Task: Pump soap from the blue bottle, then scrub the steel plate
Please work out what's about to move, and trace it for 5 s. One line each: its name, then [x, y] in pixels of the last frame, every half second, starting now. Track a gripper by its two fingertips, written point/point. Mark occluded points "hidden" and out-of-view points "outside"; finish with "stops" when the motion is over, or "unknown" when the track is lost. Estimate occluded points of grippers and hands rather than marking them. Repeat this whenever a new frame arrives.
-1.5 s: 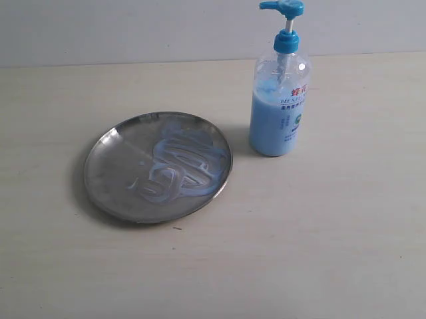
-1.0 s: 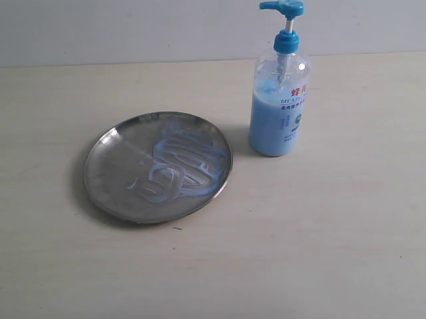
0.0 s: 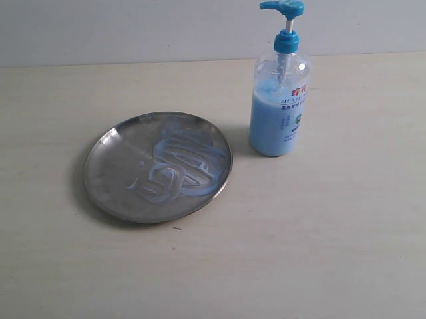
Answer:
robot's right gripper: outside outside outside outside outside outside [407, 26]/outside [388, 34]/outside [385, 39]/outside [381, 43]/outside [347, 65]/[422, 69]

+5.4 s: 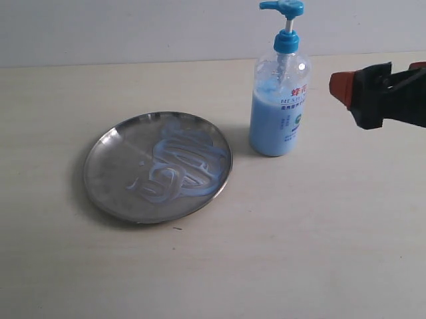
robot's right gripper: [333, 83]/[409, 70] [307, 60]/[383, 35] [289, 75]/[358, 57] [282, 108]/[346, 88] [260, 106]/[318, 86] [250, 96]/[306, 78] [248, 97]/[304, 80] [248, 98]/[304, 80] [258, 108]/[313, 90] [248, 93]/[303, 75] [241, 106]/[292, 87]

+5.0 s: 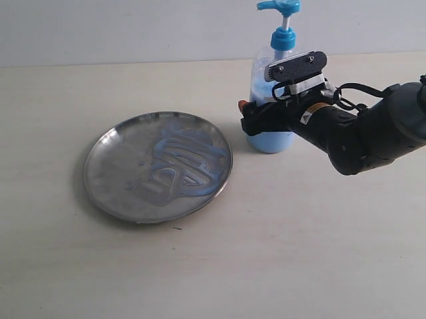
blue soap pump bottle: [276, 92] [276, 92] [276, 92] [275, 92] [278, 92] [295, 102] [287, 114] [277, 120] [272, 123] [267, 119] [255, 116]
robot's right gripper: [241, 105]/[292, 87] [241, 107]/[292, 88] [240, 103]/[292, 87] [245, 100]/[289, 87] [247, 101]/[291, 89] [265, 111]/[313, 103] [261, 122]/[309, 111] [256, 130]/[304, 114] [243, 137]/[289, 114] [235, 132]/[280, 108] [230, 133]/[273, 106]

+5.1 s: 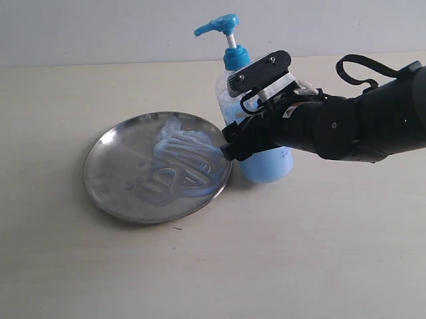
blue soap pump bottle: [252, 116] [251, 116] [250, 116] [248, 116] [246, 117] [241, 114] [240, 113] [241, 113] [241, 113] [240, 115] [238, 116]
round steel plate: [158, 167] [158, 167] [158, 167] [158, 167] [158, 167] [158, 167] [158, 167] [158, 167] [156, 167] [149, 169] [149, 169]
robot's left gripper: outside [40, 64]/[41, 64] [87, 71]/[87, 72] [115, 56]/[116, 56] [118, 51]/[118, 51] [119, 53]/[120, 53] [128, 49]/[129, 49] [135, 38]/[135, 38] [164, 34]/[165, 34] [167, 39]/[167, 39] [180, 56]/[181, 56]
robot's right gripper: [226, 132]/[268, 104] [225, 132]/[267, 104] [223, 134]/[264, 104] [223, 134]/[264, 104] [223, 136]/[262, 103] [218, 134]/[254, 99] [218, 133]/[253, 98] [219, 132]/[257, 99] [208, 138]/[247, 105] [218, 138]/[258, 105] [216, 141]/[255, 108]

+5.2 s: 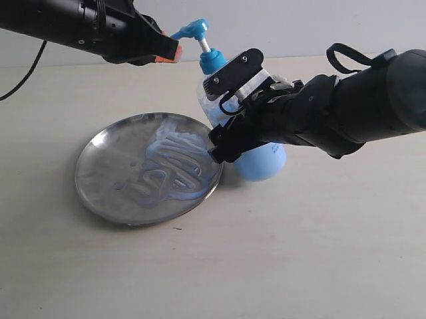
robot's left gripper: [177, 52]/[178, 52] [177, 56]/[177, 56] outside outside [186, 8]/[186, 8] outside [196, 12]/[197, 12] [197, 19]/[198, 20] [194, 17]/[194, 17] [190, 23]/[190, 23] [190, 25]/[190, 25]

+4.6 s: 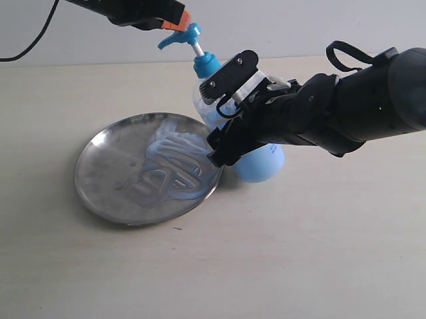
blue soap pump bottle: [234, 119] [235, 119] [235, 119] [236, 118] [236, 118] [237, 118] [236, 118] [240, 117] [242, 119] [237, 136] [234, 148]
robot's left gripper: [189, 23]/[190, 23] [190, 25]/[190, 25] [190, 22]/[191, 22] [191, 25]/[191, 25] [198, 28]/[198, 28] [198, 28]/[199, 28] [199, 41]/[199, 41] [208, 50]/[208, 50] [209, 54]/[209, 54] [207, 136]/[208, 136] [196, 73]/[196, 73]
robot's right gripper: [213, 144]/[250, 109] [213, 144]/[250, 110] [213, 144]/[250, 110] [213, 144]/[250, 110] [213, 144]/[251, 110] [213, 144]/[251, 110] [213, 145]/[250, 110] [214, 143]/[253, 110] [216, 142]/[254, 110] [214, 165]/[248, 128] [214, 161]/[249, 125]

